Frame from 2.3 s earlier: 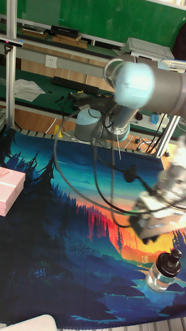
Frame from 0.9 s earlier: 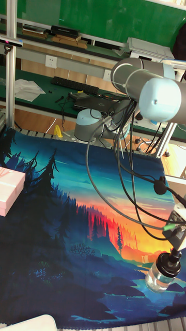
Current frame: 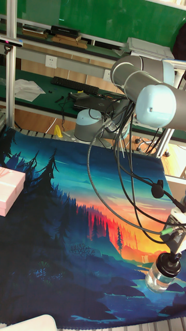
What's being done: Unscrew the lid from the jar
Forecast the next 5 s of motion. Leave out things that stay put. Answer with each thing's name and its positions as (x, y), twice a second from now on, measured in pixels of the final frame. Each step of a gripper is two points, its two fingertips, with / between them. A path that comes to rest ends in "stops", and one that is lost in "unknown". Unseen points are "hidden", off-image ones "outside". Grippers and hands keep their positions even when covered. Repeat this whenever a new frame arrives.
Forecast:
robot gripper: (171, 260)/(179, 255) (171, 260)/(178, 256) (171, 261)/(178, 256) (172, 261)/(178, 257) (172, 262)/(177, 257) (173, 262)/(177, 257) (173, 262)/(176, 257) (173, 262)/(176, 256) stops

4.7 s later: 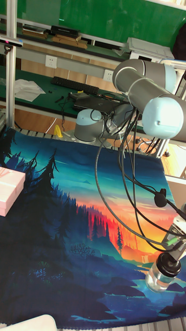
black jar lid with knob: (169, 263) (169, 264) (169, 264) (169, 265) (170, 267) (169, 268) (169, 268) (169, 268) (169, 269) (168, 268) (167, 267)
clear glass jar: (160, 277) (160, 277) (160, 278) (161, 279) (161, 280) (160, 282) (160, 282) (160, 282) (160, 283) (159, 282) (158, 281)
robot gripper: (174, 262)/(175, 256) (174, 263)/(175, 256) (175, 263)/(174, 257) (176, 264)/(174, 258) (177, 266)/(174, 259) (177, 266)/(173, 260) (177, 267)/(173, 260) (177, 267)/(173, 261) (177, 267)/(172, 261) (177, 265)/(171, 260) (176, 264)/(170, 259)

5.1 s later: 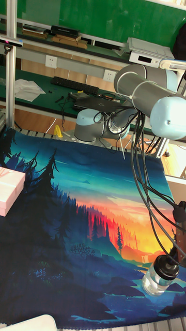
robot gripper: (176, 264)/(170, 259) (175, 265)/(170, 260) (175, 266)/(169, 261) (176, 269)/(169, 260) (176, 270)/(168, 259) (173, 270)/(170, 258) (170, 270)/(171, 257) (168, 270)/(172, 257) (167, 269)/(173, 258) (167, 268)/(175, 258) (167, 267)/(176, 259)

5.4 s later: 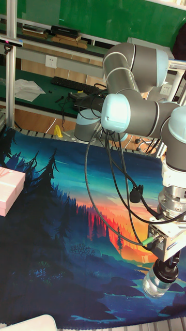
black jar lid with knob: (166, 269) (167, 269) (168, 269) (168, 270) (169, 271) (170, 273) (171, 276) (171, 278) (169, 278) (166, 277) (162, 276)
clear glass jar: (158, 283) (158, 283) (159, 283) (159, 284) (160, 284) (161, 287) (161, 289) (162, 292) (160, 292) (156, 291) (153, 290)
robot gripper: (168, 267)/(177, 259) (169, 267)/(177, 260) (171, 267)/(177, 262) (172, 268)/(177, 262) (173, 270)/(177, 263) (174, 272)/(176, 265) (176, 275)/(176, 268) (178, 278)/(176, 271) (176, 277)/(173, 270) (173, 275)/(169, 269) (170, 274)/(164, 268)

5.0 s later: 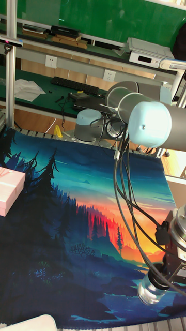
black jar lid with knob: (162, 276) (162, 277) (162, 278) (162, 278) (162, 278) (162, 278) (162, 279) (163, 279) (165, 280) stops
clear glass jar: (153, 290) (153, 291) (153, 292) (153, 292) (153, 292) (153, 292) (153, 292) (154, 293) (155, 294) stops
robot gripper: (170, 274)/(164, 268) (171, 274)/(164, 270) (172, 275)/(163, 272) (172, 275)/(163, 270) (175, 274)/(164, 263) (174, 276)/(167, 261) (171, 278)/(171, 262) (169, 275)/(174, 261) (166, 273)/(176, 261) (163, 272)/(176, 261) (162, 273)/(175, 263)

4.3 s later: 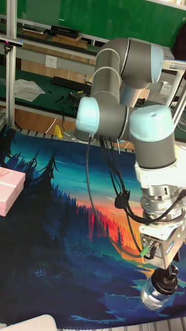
black jar lid with knob: (165, 280) (165, 280) (166, 281) (166, 281) (166, 282) (166, 283) (167, 281) (168, 280) (168, 279) stops
robot gripper: (164, 272)/(178, 260) (161, 273)/(175, 262) (164, 274)/(177, 263) (166, 275)/(179, 264) (167, 279)/(178, 270) (168, 283)/(178, 275) (170, 281)/(178, 273) (171, 279)/(178, 272) (171, 278)/(178, 271) (172, 278)/(178, 271) (173, 279)/(178, 271)

